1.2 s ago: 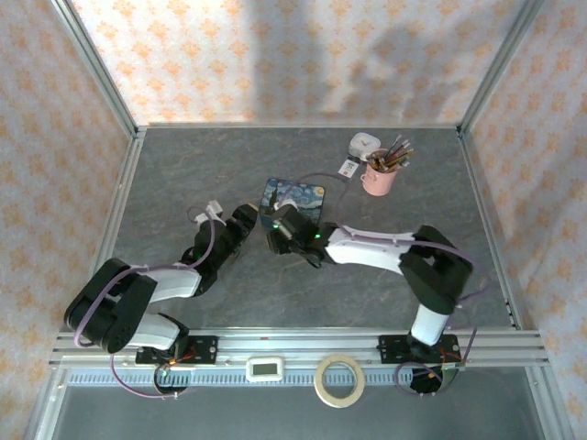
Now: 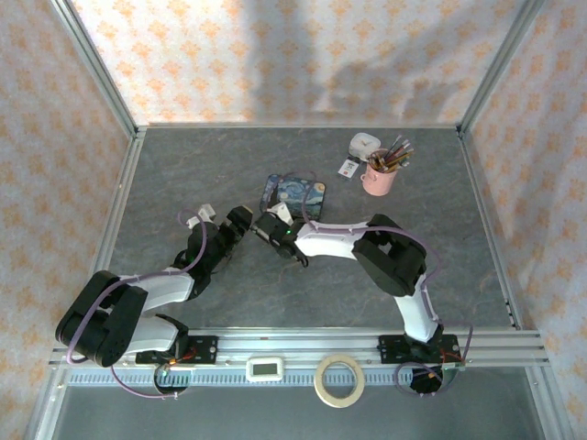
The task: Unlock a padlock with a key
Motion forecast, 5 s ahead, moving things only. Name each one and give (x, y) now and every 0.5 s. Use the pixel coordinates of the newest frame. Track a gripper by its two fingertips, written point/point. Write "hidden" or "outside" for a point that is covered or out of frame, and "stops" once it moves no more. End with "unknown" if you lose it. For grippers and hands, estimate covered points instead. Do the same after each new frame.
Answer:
blue Starry Night tin box: (293, 201) (297, 199) (291, 198) (284, 200) (283, 202) stops
small black padlock: hidden hidden hidden hidden (285, 229) (285, 228) (285, 226) (279, 228) (273, 229) (268, 232) (270, 243)
small silver keys: hidden hidden hidden hidden (299, 240) (300, 240) (299, 240) (294, 240) (289, 239) (284, 241) (282, 253)
robot's left gripper: (242, 222)/(252, 208) (244, 222)/(254, 208) (253, 223)/(261, 213) (280, 220)/(284, 216) (286, 224)/(289, 220) (289, 219)/(289, 219) (289, 220)/(289, 220) (284, 221)/(284, 221) (277, 223)/(277, 223) (265, 225)/(265, 225) (261, 223)/(261, 223)
robot's right gripper: (286, 236)/(291, 232) (292, 232)/(293, 231) (290, 227)/(291, 225) (287, 229)/(287, 228) (282, 234)/(283, 233) (283, 234)/(284, 230) (289, 214)/(306, 203) (299, 197)/(319, 198) (296, 202)/(311, 206) (298, 203)/(311, 208) (293, 195)/(310, 198)

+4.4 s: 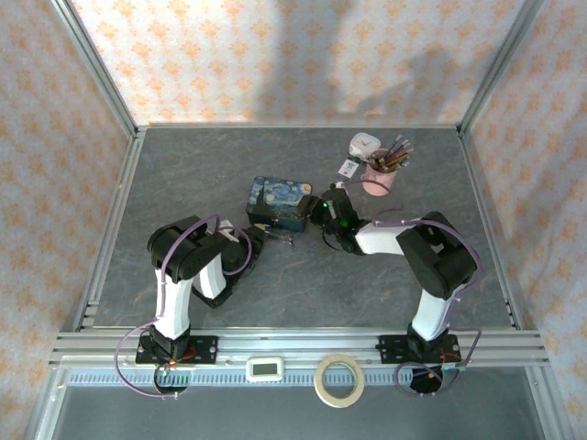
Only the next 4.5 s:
small black padlock: (268, 230) (269, 241) (271, 252) (272, 263) (282, 268) (292, 273) stops
small silver keys: (284, 238) (282, 251) (280, 263) (278, 275) (287, 281) (297, 287) stops
robot's left gripper: (268, 225)/(268, 225) (261, 226)/(261, 226) (262, 220)/(262, 220) (279, 257)/(279, 257) (291, 262)/(305, 261) (248, 214)/(273, 206) (173, 197)/(199, 178) (165, 191)/(197, 178) (169, 198)/(201, 190) (161, 206)/(193, 196)
robot's right gripper: (297, 204)/(311, 209) (295, 198)/(311, 202) (306, 179)/(336, 179) (339, 192)/(371, 195) (344, 191)/(377, 194) (385, 191)/(418, 198) (406, 196)/(437, 206) stops

